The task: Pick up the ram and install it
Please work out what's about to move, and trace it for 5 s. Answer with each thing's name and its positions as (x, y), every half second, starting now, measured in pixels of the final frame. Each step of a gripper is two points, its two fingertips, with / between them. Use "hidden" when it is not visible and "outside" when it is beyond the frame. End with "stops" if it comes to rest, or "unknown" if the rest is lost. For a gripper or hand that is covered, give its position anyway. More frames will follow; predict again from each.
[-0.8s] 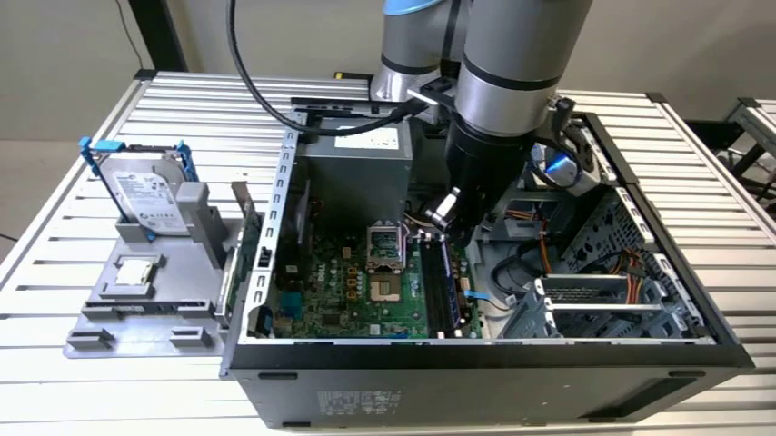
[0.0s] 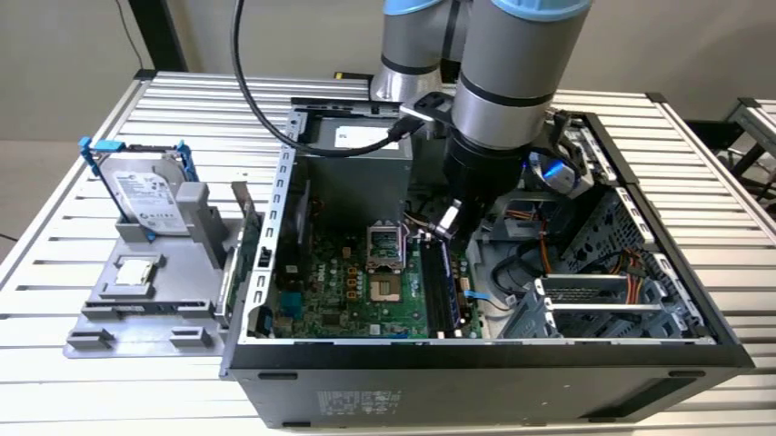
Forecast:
gripper: (456, 248)/(456, 248) (455, 250)/(455, 250) (454, 251)/(454, 251) (453, 254)/(453, 254) (452, 255)/(452, 255) (451, 257)/(451, 257) (450, 259)/(450, 259) (451, 260)/(451, 260) (451, 265)/(451, 265) (452, 270)/(452, 270) (451, 273)/(451, 273)

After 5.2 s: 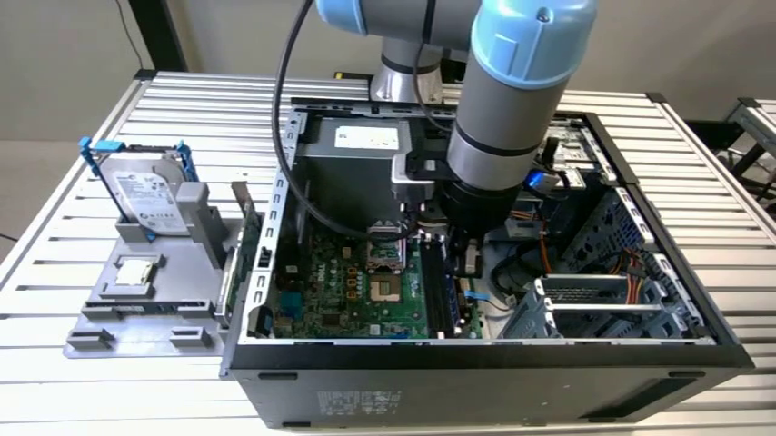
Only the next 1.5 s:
gripper: (451, 270)/(451, 270) (454, 261)/(454, 261) (458, 250)/(458, 250) (461, 243)/(461, 243)

